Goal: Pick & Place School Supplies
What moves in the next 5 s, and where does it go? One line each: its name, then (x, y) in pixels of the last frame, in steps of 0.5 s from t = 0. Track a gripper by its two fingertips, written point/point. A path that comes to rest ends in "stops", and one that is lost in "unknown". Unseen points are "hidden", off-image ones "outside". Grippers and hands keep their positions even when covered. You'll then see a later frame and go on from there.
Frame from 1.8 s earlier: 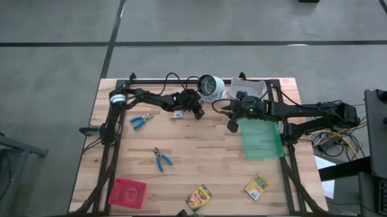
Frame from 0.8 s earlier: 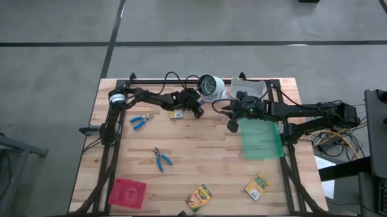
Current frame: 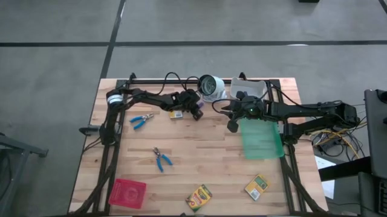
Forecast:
purple eraser: (200, 105) (202, 111) (203, 117) (209, 132) (213, 142) (215, 142) (217, 141) (218, 136) (216, 128) (215, 119) (213, 120)
robot's left gripper: (198, 106)/(199, 108) (198, 110)/(199, 111) (200, 112)/(201, 113) (206, 131)/(207, 133) (212, 140)/(212, 143) (212, 141)/(213, 143) (215, 139)/(216, 142) (217, 135)/(217, 138) (213, 122)/(213, 124) (212, 118)/(213, 121) (210, 121)/(210, 123)
robot's right gripper: (220, 111)/(221, 109) (220, 111)/(221, 109) (220, 111)/(221, 109) (220, 111)/(221, 109) (220, 111)/(221, 109) (220, 111)/(221, 109) (220, 111)/(221, 109) (220, 111)/(221, 109) (220, 111)/(221, 109) (220, 115)/(221, 113) (219, 124)/(219, 122)

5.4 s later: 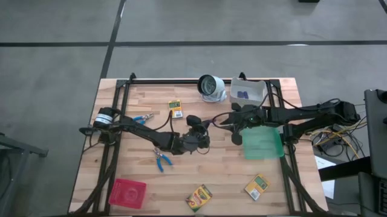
purple eraser: (211, 121) (211, 121) (214, 124) (216, 126) (218, 125) (218, 125) (218, 125) (218, 124) (218, 123) (218, 122) (219, 117)
robot's left gripper: (208, 120)/(209, 122) (208, 120)/(209, 122) (210, 122)/(211, 125) (212, 124)/(213, 126) (214, 124)/(214, 126) (214, 124)/(214, 126) (214, 124)/(214, 126) (214, 124)/(214, 126) (214, 123)/(214, 126) (214, 122)/(214, 128) (209, 119)/(211, 125)

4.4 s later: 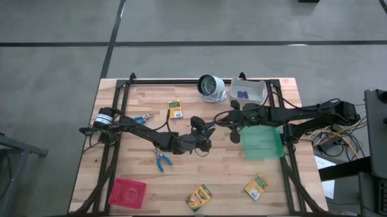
purple eraser: (218, 123) (219, 118) (222, 112) (240, 96) (253, 89) hidden hidden hidden hidden (247, 96) hidden
robot's left gripper: (214, 122)/(214, 128) (213, 121)/(214, 128) (203, 117)/(205, 124) (184, 120)/(187, 129) (171, 117)/(174, 126) stops
robot's right gripper: (217, 123)/(217, 123) (217, 123)/(217, 123) (223, 114)/(224, 114) (248, 94)/(248, 94) (255, 89)/(255, 89) (251, 90)/(252, 90) (250, 93)/(251, 93) (250, 93)/(252, 93) (249, 93)/(254, 93) (247, 87)/(251, 87) (231, 93)/(234, 91)

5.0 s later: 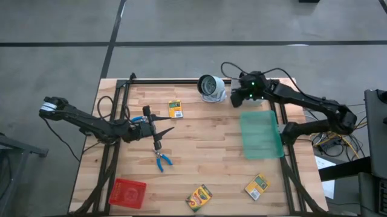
robot's left gripper: (171, 118)/(174, 127) (170, 116)/(173, 124) (170, 116)/(174, 125) (171, 117)/(174, 125) (171, 117)/(174, 125) (159, 109)/(164, 116) (144, 113)/(149, 119) (134, 119)/(139, 124) (134, 123)/(140, 127) stops
robot's right gripper: (231, 93)/(234, 91) (218, 109)/(219, 105) (217, 126)/(217, 123) (226, 139)/(225, 136) (226, 139)/(225, 137) (223, 142)/(222, 139) stops

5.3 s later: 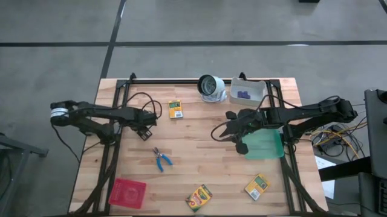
blue-handled pliers: hidden hidden hidden hidden (158, 102) (166, 106) (162, 126) (156, 151) (138, 174) (134, 189) (131, 189)
robot's left gripper: (137, 125)/(142, 130) (138, 127)/(142, 131) (140, 129)/(141, 130) (144, 123)/(145, 124) (155, 111)/(156, 113) (165, 110)/(166, 111) (167, 128)/(168, 130) (152, 157)/(152, 159) (134, 180)/(134, 182) (123, 197)/(122, 199) (123, 194)/(122, 196)

